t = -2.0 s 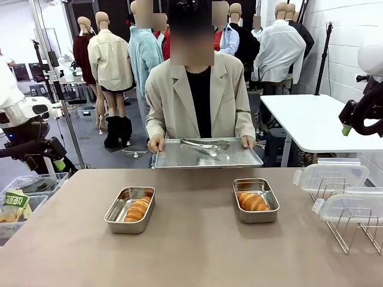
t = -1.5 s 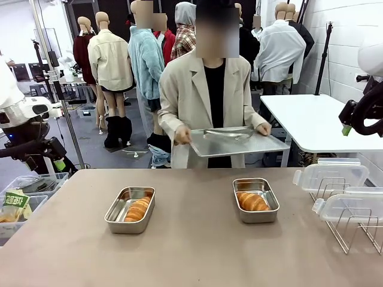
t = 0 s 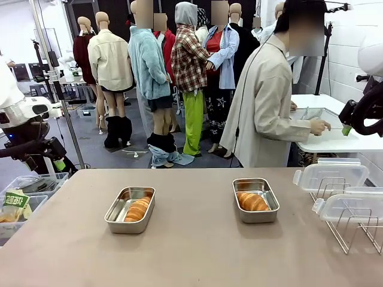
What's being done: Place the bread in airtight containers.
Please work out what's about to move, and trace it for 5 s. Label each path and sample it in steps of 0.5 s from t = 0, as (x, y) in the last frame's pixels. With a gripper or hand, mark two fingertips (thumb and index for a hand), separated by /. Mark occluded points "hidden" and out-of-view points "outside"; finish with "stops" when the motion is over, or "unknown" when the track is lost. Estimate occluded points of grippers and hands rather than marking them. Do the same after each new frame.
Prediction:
hand on the left: (326, 124)/(330, 130) (333, 124)/(337, 129) (330, 125)/(334, 130) (314, 130)/(315, 134) (266, 144)/(264, 148) (226, 160)/(223, 162) (200, 164)/(198, 167) (187, 166)/(186, 169) outside outside outside
hand on the right: (292, 109)/(296, 109) outside outside (295, 106)/(300, 108) (286, 111)/(290, 115) (271, 120)/(275, 124) (259, 139)/(262, 143) (257, 169)/(260, 172) outside outside outside

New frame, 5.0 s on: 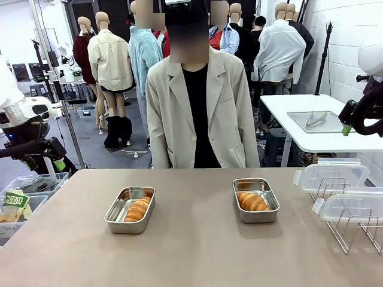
clear plastic lid: (357, 207) (357, 207) (357, 207) (357, 207) (357, 207) (357, 207) (357, 207) (357, 200) (355, 189) (310, 140) (266, 101)
robot's right gripper: (377, 136)/(345, 134) (377, 135)/(345, 135) (378, 152)/(365, 167) (377, 172)/outside (368, 185)/outside (359, 191)/(369, 204) (357, 196)/(360, 201) (357, 195)/(359, 198) (360, 176)/(361, 179) (344, 131)/(345, 135) (268, 90)/(269, 95)

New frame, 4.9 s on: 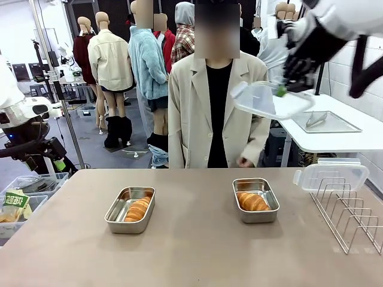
clear plastic lid: (273, 100) (246, 104) (247, 101) (247, 108) (242, 130) (236, 127) (226, 128) (222, 129) (219, 129) (208, 137) (186, 154)
hand on the left: outside outside outside outside outside outside outside outside outside (195, 137)/(192, 144) (175, 149)/(171, 157)
hand on the right: (238, 161)/(241, 167) (244, 123)/(239, 134) (258, 110)/(262, 111) (258, 113)/(261, 115) (253, 130)/(251, 135) (247, 126)/(242, 131) (239, 127)/(230, 132) (237, 126)/(229, 133) (233, 132)/(229, 142) (221, 142)/(219, 151) (202, 152)/(198, 158)
robot's right gripper: (281, 91)/(282, 96) (247, 95)/(247, 99) (247, 94)/(247, 97) (254, 92)/(253, 99) (305, 87)/(308, 99) (344, 115)/(351, 126) (343, 126)/(349, 136) stops

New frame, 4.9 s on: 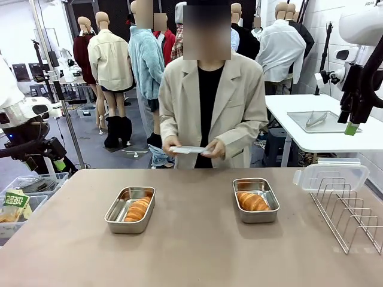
clear plastic lid: (190, 150) (170, 168) (150, 186) (130, 204) stops
hand on the left: (180, 146)/(176, 154) (156, 164)/(151, 172) (133, 181)/(126, 191) (109, 199)/(102, 210) (122, 199)/(113, 210) (127, 209)/(119, 218) (135, 218)/(124, 233) (138, 218)/(124, 235) (140, 202)/(129, 215) (142, 178)/(133, 182) outside
hand on the right: (206, 148)/(201, 154) (185, 166)/(185, 175) (164, 183)/(170, 196) (144, 201)/(154, 216) (132, 204)/(130, 214) (126, 206)/(135, 215) (130, 192)/(134, 201) (133, 190)/(135, 198) (154, 176)/(155, 185) (184, 156)/(185, 165) outside

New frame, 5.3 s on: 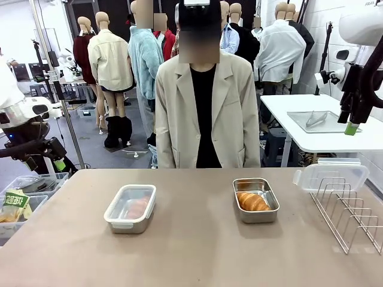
clear plastic lid: (333, 177) (333, 177) (333, 177) (333, 177) (333, 177) (333, 177) (333, 176) (332, 174) (332, 168) (320, 141) (298, 127)
hand on the right: outside outside outside outside outside outside outside outside outside (242, 169)/(245, 173) (251, 156)/(255, 161)
robot's right gripper: (341, 124)/(348, 135) (341, 124)/(348, 135) (341, 124)/(347, 135) (332, 142)/(337, 153) (331, 158)/(336, 168) (326, 162)/(332, 172) (328, 165)/(332, 172) (328, 166)/(329, 168) (329, 162)/(330, 163) (327, 132)/(328, 134) (285, 117)/(286, 119)

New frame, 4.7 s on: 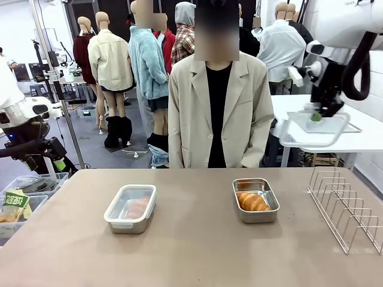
clear plastic lid: (314, 129) (288, 125) (268, 125) (258, 130) (247, 135) (242, 127) (232, 129) (236, 131) (239, 133) (234, 138) (235, 130)
hand on the left: outside outside outside outside outside outside outside outside outside (212, 134)/(218, 129) (223, 121)/(227, 118)
hand on the right: (242, 169)/(245, 173) (258, 147)/(261, 153) (264, 134)/(266, 141) (256, 135)/(257, 141) (248, 135)/(247, 141) (244, 129)/(243, 135) (235, 130)/(233, 136) (239, 131)/(236, 137) (243, 132)/(240, 138) (236, 136)/(234, 145) (245, 138)/(241, 146)
robot's right gripper: (314, 121)/(315, 122) (275, 118)/(276, 120) (274, 115)/(275, 117) (276, 115)/(279, 120) (303, 106)/(314, 116) (350, 121)/(370, 128) (352, 125)/(372, 132) stops

